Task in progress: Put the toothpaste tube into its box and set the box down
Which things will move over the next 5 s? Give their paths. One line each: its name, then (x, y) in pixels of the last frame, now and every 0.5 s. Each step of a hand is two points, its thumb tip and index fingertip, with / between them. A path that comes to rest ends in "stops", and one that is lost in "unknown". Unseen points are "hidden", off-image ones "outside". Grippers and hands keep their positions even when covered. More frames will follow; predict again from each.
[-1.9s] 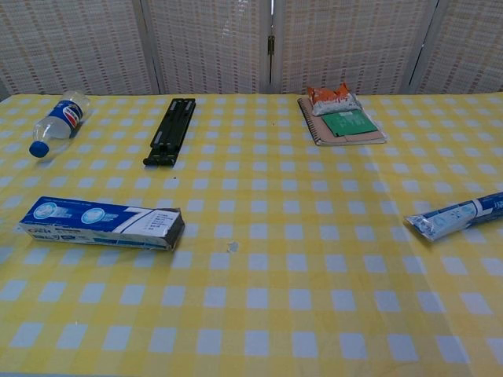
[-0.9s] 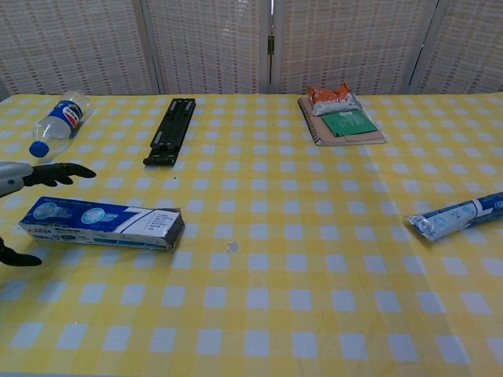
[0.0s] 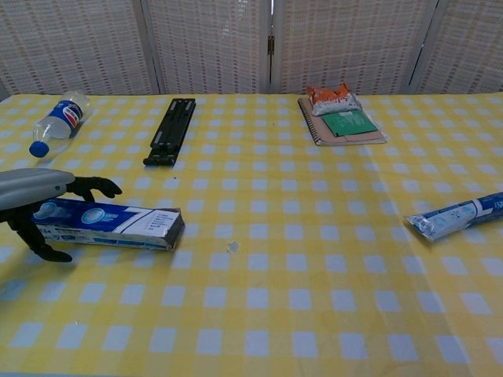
blue and white toothpaste box: (102, 224) (102, 224) (100, 228) (98, 230) (94, 225) (98, 206) (101, 189) (100, 185) (104, 190) (106, 193) (96, 191)
left robot hand: (72, 259)/(121, 192) (78, 247)/(109, 202) (79, 253)/(109, 209) (78, 250)/(108, 211) (79, 244)/(103, 204) (81, 231)/(104, 183) (85, 215)/(106, 165) (87, 209)/(106, 161) (91, 215)/(110, 166) (93, 218)/(112, 170) (83, 216)/(103, 167)
right robot hand: outside outside outside outside outside outside outside (501, 171)/(451, 135) (501, 203)/(460, 172) (499, 222)/(456, 196) (477, 228)/(437, 204)

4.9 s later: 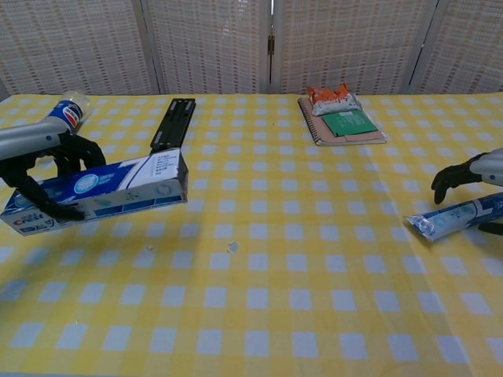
blue and white toothpaste box: (97, 191) (94, 190) (89, 189) (84, 185) (85, 177) (121, 166) (170, 165) (224, 171) (254, 179) (264, 174) (273, 158)
blue toothpaste tube: (465, 214) (465, 215) (462, 210) (465, 182) (464, 109) (414, 37) (365, 5) (341, 5) (354, 5) (366, 6) (354, 5)
left robot hand: (84, 216)/(104, 167) (80, 215)/(101, 167) (75, 213)/(96, 165) (69, 209)/(89, 160) (69, 205)/(88, 154) (104, 203)/(119, 146) (151, 208)/(163, 147) (201, 219)/(211, 155) (230, 229)/(239, 163) (243, 224)/(250, 161) (256, 208)/(258, 152)
right robot hand: (479, 228)/(437, 203) (468, 229)/(437, 210) (456, 223)/(436, 206) (451, 186)/(440, 166) (454, 98)/(456, 71) outside outside outside outside outside outside

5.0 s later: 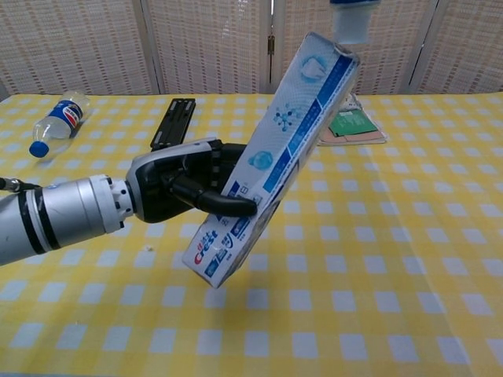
blue and white toothpaste box: (273, 158) (264, 151) (250, 137) (241, 128) (236, 128) (234, 129) (235, 129) (232, 123) (215, 134) (180, 156) (134, 179)
blue toothpaste tube: (354, 5) (342, 3) (312, 3) (301, 2) (289, 2) (289, 2) (297, 2) hidden hidden hidden hidden
left robot hand: (256, 208)/(258, 152) (246, 203)/(246, 148) (234, 187)/(231, 136) (225, 179)/(221, 129) (220, 179)/(216, 129) (219, 179)/(215, 129) (219, 178)/(216, 129) (218, 175)/(213, 125) (200, 182)/(200, 127) (162, 194)/(173, 139) (116, 205)/(138, 158)

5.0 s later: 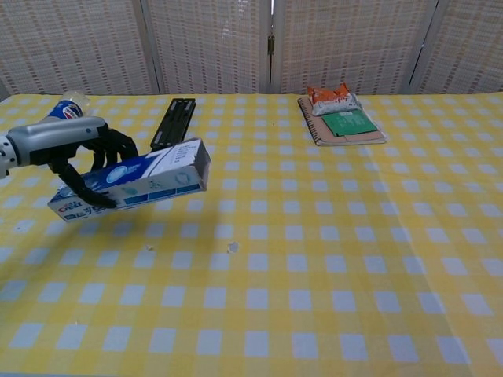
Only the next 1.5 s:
blue and white toothpaste box: (134, 179) (139, 207) (140, 212) (140, 212)
left robot hand: (116, 205)/(138, 158) (115, 202)/(145, 166) (75, 180)/(109, 133) outside

